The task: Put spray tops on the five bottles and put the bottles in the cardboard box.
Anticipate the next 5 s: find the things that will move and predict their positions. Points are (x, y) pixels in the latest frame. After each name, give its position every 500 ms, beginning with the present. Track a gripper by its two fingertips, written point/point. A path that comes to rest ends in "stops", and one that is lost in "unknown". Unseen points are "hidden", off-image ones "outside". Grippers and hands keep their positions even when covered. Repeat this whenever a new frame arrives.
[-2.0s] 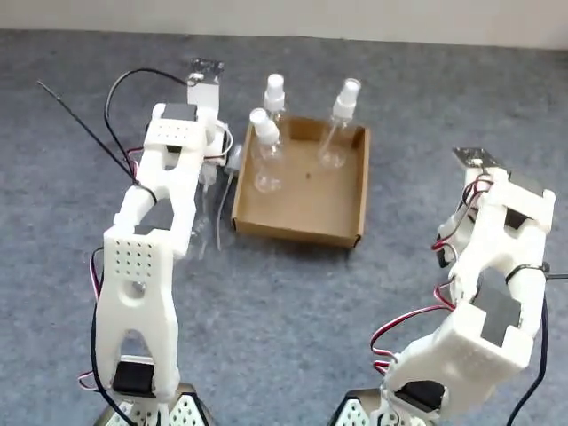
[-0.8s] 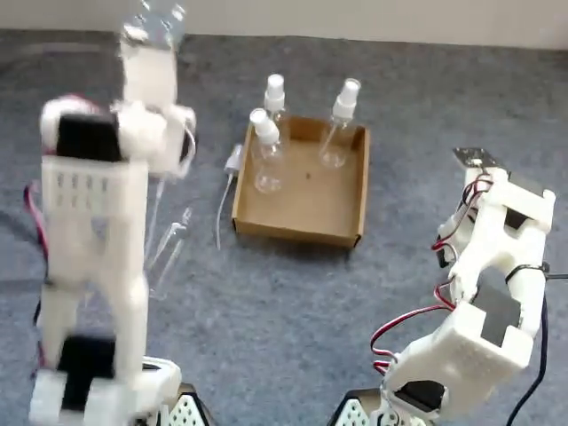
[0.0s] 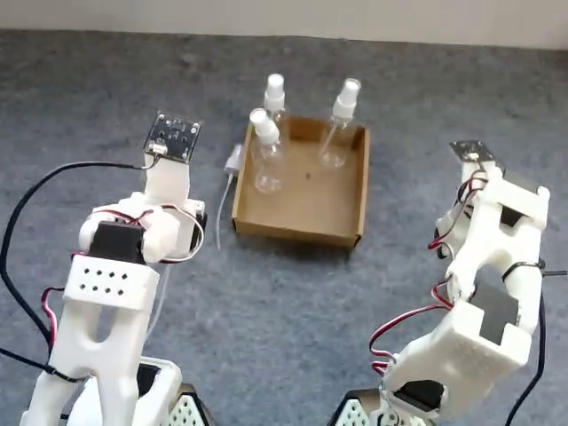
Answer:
white spray top with tube: (167, 264) (167, 264) (167, 262) (166, 260) (154, 248) (123, 209) (128, 177) (135, 175) (151, 172) (169, 184) (192, 204)
clear plastic bottle: hidden hidden hidden hidden hidden (237, 264) (227, 271) (225, 270) (225, 270) (225, 269) (231, 256)
left gripper: (166, 215)/(184, 220) (166, 215)/(184, 220) (165, 211)/(183, 217) (165, 208)/(182, 213) (142, 189)/(161, 192) (79, 157)/(110, 146) (71, 140)/(102, 119) (79, 137)/(113, 115) (100, 133)/(132, 114) (128, 141)/(159, 126) (155, 162)/(188, 151)
right gripper: (442, 256)/(470, 241) (442, 256)/(470, 241) (442, 257)/(470, 242) (443, 258)/(471, 243) (406, 242)/(436, 228) (278, 255)/(310, 234) (208, 285)/(239, 256) (205, 283)/(237, 255) (205, 283)/(237, 255) (205, 282)/(237, 254) (206, 269)/(240, 241)

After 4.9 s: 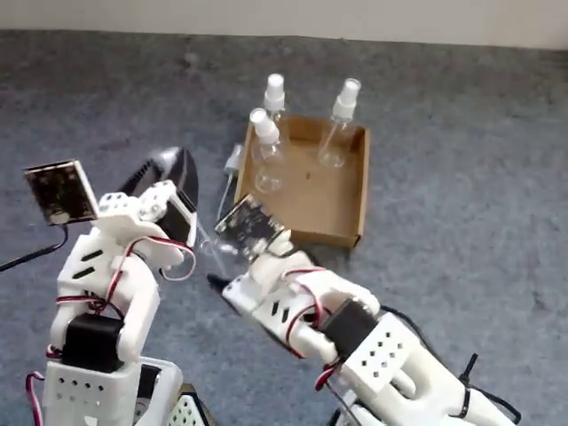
white spray top with tube: (189, 202) (204, 209) (227, 185) (251, 162) (249, 144) (242, 157) (285, 147) (342, 123) (339, 144) (336, 150) (334, 145)
clear plastic bottle: (230, 261) (238, 238) (254, 218) (270, 198) (264, 180) (255, 187) (291, 175) (341, 149) (338, 168) (335, 174) (334, 170)
left gripper: (152, 159)/(185, 147) (169, 172)/(200, 164) (167, 180)/(201, 175) (164, 188)/(202, 185) (198, 212)/(242, 222) (217, 225)/(263, 237) (205, 217)/(256, 223) (191, 207)/(250, 208) (177, 204)/(240, 202) stops
right gripper: (207, 275)/(239, 246) (205, 246)/(246, 222) (223, 221)/(264, 199) (240, 196)/(282, 175) (237, 181)/(280, 159) (224, 188)/(271, 165) (263, 170)/(309, 156) (320, 140)/(361, 135) (316, 154)/(359, 150) (315, 163)/(356, 158) (314, 157)/(354, 153)

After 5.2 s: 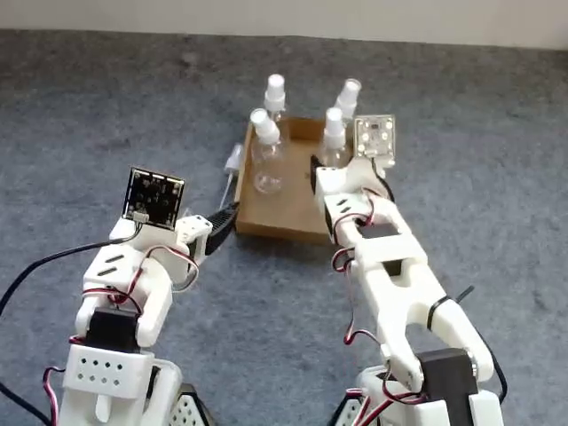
white spray top with tube: (227, 185) (227, 185) (227, 185) (227, 185) (227, 185) (227, 185) (227, 185) (216, 185) (188, 184) (160, 184) hidden
left gripper: (177, 204)/(240, 202) (177, 204)/(240, 202) (177, 204)/(240, 202) (177, 204)/(240, 202) (145, 178)/(194, 180) (178, 155)/(223, 160) (195, 147)/(237, 152) (200, 146)/(236, 151) (193, 148)/(217, 155) (186, 151)/(198, 159) (108, 118)/(124, 119)
right gripper: (313, 155)/(354, 151) (319, 154)/(360, 151) (321, 160)/(362, 154) (329, 135)/(367, 135) (336, 204)/(375, 195) (342, 245)/(377, 237) (343, 253)/(377, 245) (343, 253)/(377, 245) (343, 253)/(377, 245) (343, 253)/(377, 245) (324, 253)/(358, 242)

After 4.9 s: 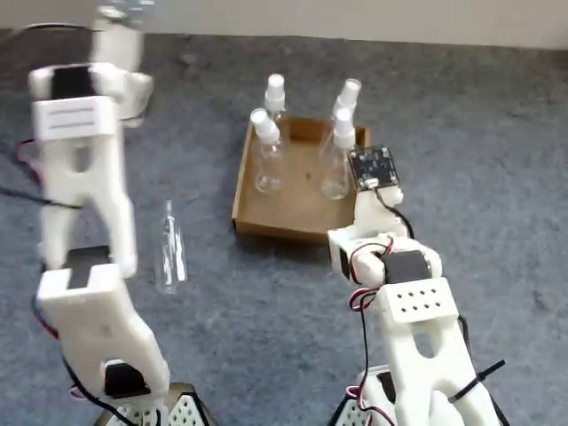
left gripper: (108, 118)/(124, 119) outside outside outside outside outside outside (167, 239)/(182, 243) (163, 234)/(179, 238) (159, 229)/(176, 233) (156, 226)/(174, 230)
right gripper: (343, 253)/(377, 245) (250, 253)/(280, 229) (154, 251)/(180, 227) (174, 246)/(199, 223) (194, 241)/(217, 219) (273, 254)/(298, 237) (351, 267)/(379, 255) (430, 280)/(460, 273) (436, 272)/(465, 266) (442, 264)/(470, 259) (446, 258)/(474, 253)

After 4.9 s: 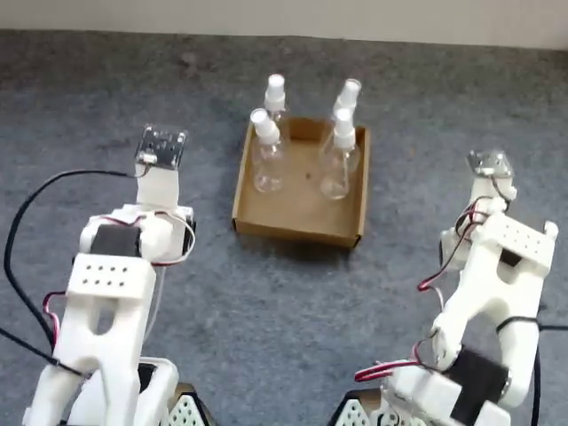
white spray top with tube: (162, 273) (161, 278) (161, 278) (158, 248) (138, 216) (126, 191) (145, 194) (170, 203) (217, 231) (233, 235) (244, 205)
clear plastic bottle: hidden hidden hidden hidden hidden (247, 237) (236, 258) (230, 270) (243, 253) (247, 250) (258, 239)
left gripper: (156, 225)/(174, 229) (156, 230)/(174, 233) (156, 230)/(174, 233) (150, 193)/(169, 196) (105, 167)/(133, 157) (73, 148)/(109, 127) (94, 159)/(128, 138) (125, 174)/(158, 155) (185, 198)/(219, 193) (207, 202)/(237, 203) (209, 204)/(235, 204)
right gripper: (446, 257)/(475, 254) (442, 263)/(470, 248) (434, 273)/(461, 258) (424, 204)/(455, 201) (311, 223)/(345, 209) (218, 242)/(254, 219) (206, 261)/(241, 238) (199, 272)/(235, 250) (214, 260)/(250, 236) (220, 256)/(250, 229) (229, 235)/(256, 209)

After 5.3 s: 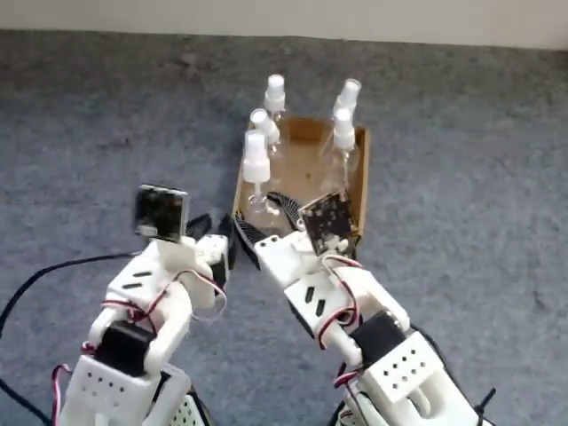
white spray top with tube: (257, 174) (260, 207) (260, 236) (245, 238) (228, 206) (204, 254) (203, 294) (205, 298) (211, 303) stops
clear plastic bottle: (264, 226) (263, 236) (261, 244) (257, 244) hidden hidden hidden (257, 248) (254, 267) (239, 293) (224, 320)
left gripper: (209, 214)/(228, 214) (173, 199)/(205, 197) (141, 186)/(182, 182) (123, 183)/(162, 174) (100, 182)/(138, 170) (38, 169)/(74, 160) (12, 186)/(47, 178) (27, 204)/(61, 196) (26, 205)/(61, 197) (26, 207)/(60, 201) (25, 209)/(59, 206)
right gripper: (233, 216)/(268, 193) (231, 221)/(262, 201) (229, 229)/(255, 212) (223, 236)/(242, 217) (206, 203)/(232, 182) (183, 247)/(203, 230) (173, 272)/(191, 257) (173, 275)/(192, 259) (177, 278)/(200, 255) (204, 304)/(222, 269) (231, 330)/(243, 283)

